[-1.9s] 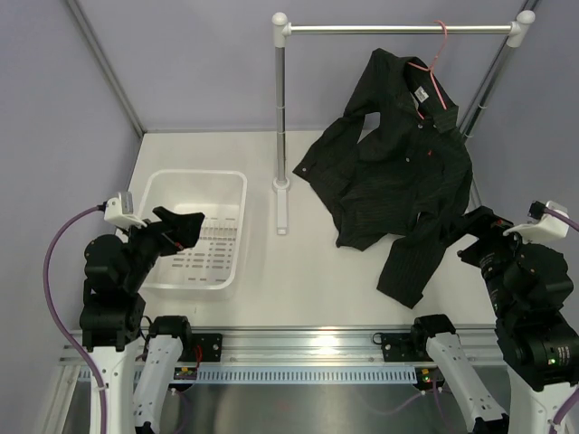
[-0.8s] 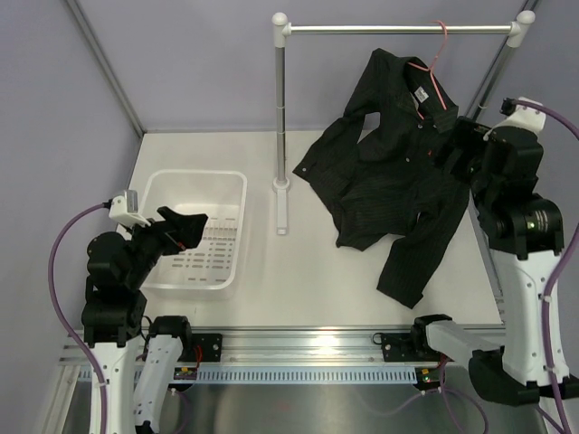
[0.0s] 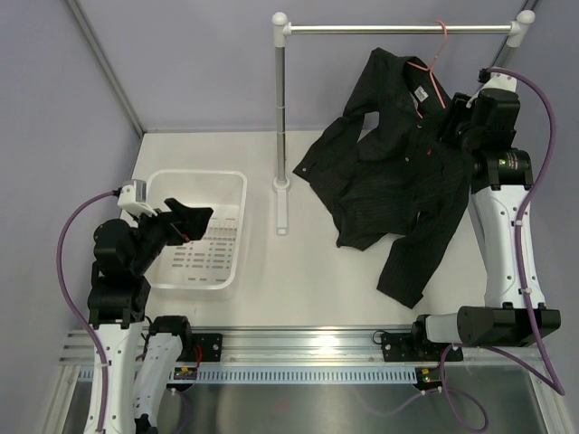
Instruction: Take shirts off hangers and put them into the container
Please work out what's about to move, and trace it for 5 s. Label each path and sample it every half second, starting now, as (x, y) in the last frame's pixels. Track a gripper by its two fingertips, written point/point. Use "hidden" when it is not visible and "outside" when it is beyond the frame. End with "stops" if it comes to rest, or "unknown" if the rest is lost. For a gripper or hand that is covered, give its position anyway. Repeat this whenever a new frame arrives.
black pinstriped shirt: (398, 172) (391, 170) (396, 184) (381, 205) (365, 225) (349, 245) (345, 248) (339, 245) (332, 238) (330, 237) (329, 234)
pink wire hanger: (426, 87) (436, 83) (428, 87) (391, 118) (354, 149) (317, 181) (312, 180) (305, 181) (292, 184) (288, 184) (287, 184)
robot's left gripper: (184, 212)/(210, 208) (186, 212)/(212, 208) (200, 206)/(223, 207) (208, 188)/(230, 195) (253, 166)/(271, 180) (281, 142)/(299, 163) (295, 151)/(312, 167) (302, 153)/(302, 153) (283, 146)/(283, 146) stops
robot's right gripper: (441, 126)/(458, 130) (429, 127)/(429, 127) (427, 121)/(427, 121) (413, 146)/(413, 146) (391, 179)/(391, 179) (352, 216)/(352, 216) (348, 214)/(348, 214) (345, 221)/(351, 209) (361, 238)/(378, 221) (372, 235)/(388, 227) (375, 224)/(378, 222)

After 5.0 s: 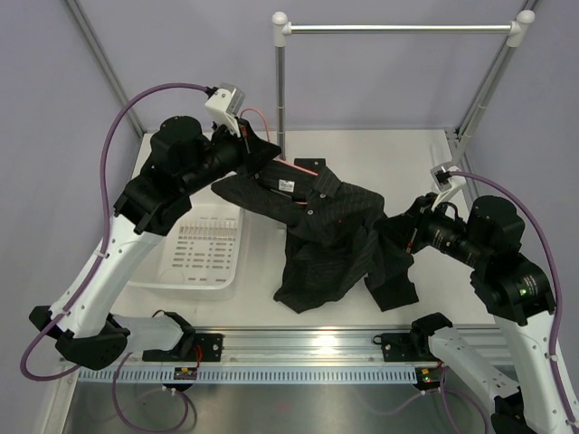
black pinstriped shirt: (328, 233) (327, 229) (344, 239) (321, 248) (319, 248) (318, 250) (319, 250) (323, 246) (333, 239) (327, 247) (318, 252)
pink wire hanger: (287, 184) (286, 183) (293, 182) (275, 191) (276, 193) (276, 195) (277, 196) (283, 191) (292, 184) (289, 189) (295, 181)
robot's left gripper: (278, 148)/(279, 148) (275, 147)/(275, 147) (279, 149)/(279, 149) (258, 163)/(258, 163) (260, 164)/(260, 164) (260, 166)/(261, 167) (261, 169)/(261, 169) (259, 166)/(259, 166) (268, 168)/(268, 168) (260, 180)/(260, 180) (266, 164)/(266, 164)
robot's right gripper: (375, 223)/(378, 222) (393, 222)/(393, 222) (452, 221)/(452, 221) (495, 201)/(495, 201) (368, 217)/(386, 204) (360, 215)/(373, 204) (365, 212)/(381, 201) (378, 202)/(378, 202) (418, 162)/(418, 162) (399, 189)/(399, 189) (384, 210)/(384, 210)

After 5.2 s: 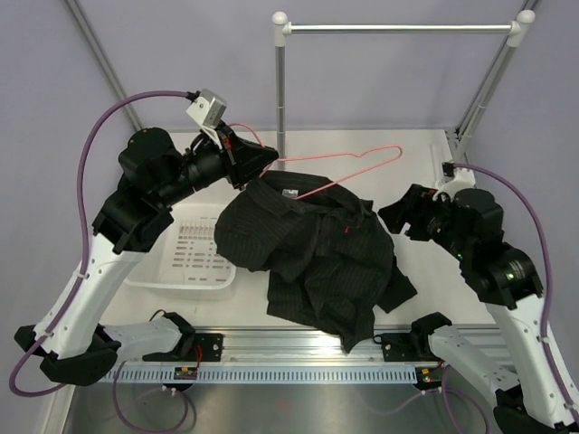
black pinstriped shirt: (313, 253) (309, 264) (308, 271) (308, 271) (308, 270) (309, 267) (310, 266) (310, 266) (310, 266) (309, 265) (301, 257)
pink wire hanger: (299, 175) (292, 210) (291, 230) (290, 232) (294, 228) (305, 217) (327, 192) (360, 144) (376, 99) (391, 86) (387, 82)
robot's left gripper: (276, 152)/(276, 152) (276, 188)/(276, 188) (279, 205)/(279, 206) (281, 206)/(281, 206) (252, 187)/(272, 215) (206, 198)/(240, 209) (210, 228)/(243, 233) (195, 227)/(231, 228) (200, 222)/(234, 221) (218, 218)/(225, 218) (225, 210)/(225, 210)
robot's right gripper: (381, 211)/(404, 214) (391, 215)/(411, 192) (345, 230)/(352, 219) (319, 250)/(321, 242) (323, 238)/(323, 238) (332, 234)/(332, 234) (345, 232)/(345, 232) (378, 154)/(378, 154) (382, 117)/(382, 117) (392, 103)/(392, 103) (389, 119)/(390, 119)

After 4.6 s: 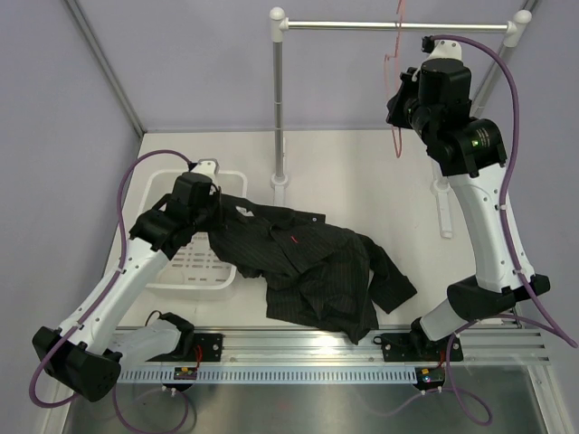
black pinstriped shirt: (308, 265) (299, 254) (281, 227) (255, 185) (245, 180) (215, 173) (204, 210) (201, 233) (208, 243) stops
pink wire hanger: (394, 83) (385, 81) (385, 87) (394, 99) (386, 87) (397, 93) (387, 91) stops
robot's left gripper: (222, 218)/(222, 218) (224, 196)/(224, 196) (221, 160)/(221, 160) (191, 89)/(191, 89) (179, 77)/(179, 77) (149, 79)/(149, 79) (151, 108)/(151, 108) (176, 172)/(176, 172) (184, 192)/(184, 192) (202, 204)/(203, 204) (205, 209)/(205, 209)
robot's right gripper: (393, 104)/(393, 104) (385, 122)/(405, 126) (394, 148)/(423, 146) (336, 241)/(336, 241) (284, 266)/(284, 266) (228, 258)/(228, 258) (161, 265)/(161, 265) (178, 267)/(178, 267) (221, 229)/(225, 227) (260, 267)/(286, 253) (262, 265)/(286, 254)

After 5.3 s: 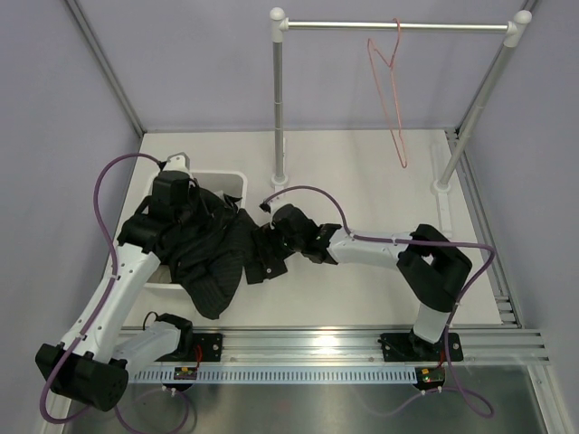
black pinstriped shirt: (208, 247) (207, 247) (204, 245) (200, 242) (199, 242) (200, 242) (200, 242) (199, 242) (198, 242) (196, 242) (193, 241)
pink wire hanger: (389, 92) (382, 93) (386, 94) (386, 94) (386, 94) (384, 93) (381, 92) (380, 91) (378, 90) stops
robot's left gripper: (208, 208)/(208, 208) (210, 209)/(210, 209) (193, 215)/(219, 207) (164, 205)/(187, 199) (144, 220)/(164, 214) (160, 222)/(181, 215) (164, 221)/(185, 213) (162, 222)/(184, 214) (160, 222)/(183, 215) (159, 223)/(183, 216) (151, 228)/(178, 219)
robot's right gripper: (257, 257)/(281, 244) (270, 254)/(270, 254) (269, 236)/(269, 236) (221, 205)/(221, 205) (204, 237)/(206, 235) (213, 225)/(229, 208) (244, 296)/(261, 274) (229, 287)/(247, 269) (229, 278)/(241, 268) (233, 272)/(233, 272) (214, 244)/(214, 244)

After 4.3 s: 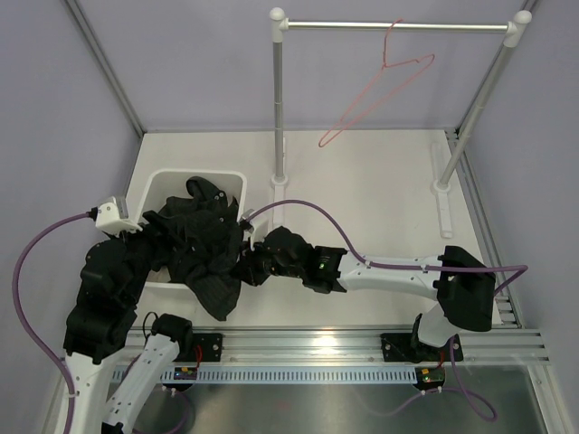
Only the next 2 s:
robot's left gripper: (159, 223)/(183, 215) (158, 225)/(182, 217) (138, 233)/(167, 223) (132, 235)/(161, 225) (131, 239)/(167, 227)
robot's right gripper: (232, 272)/(233, 271) (230, 262)/(230, 262) (190, 225)/(190, 225) (199, 249)/(217, 234) (214, 226)/(238, 204)

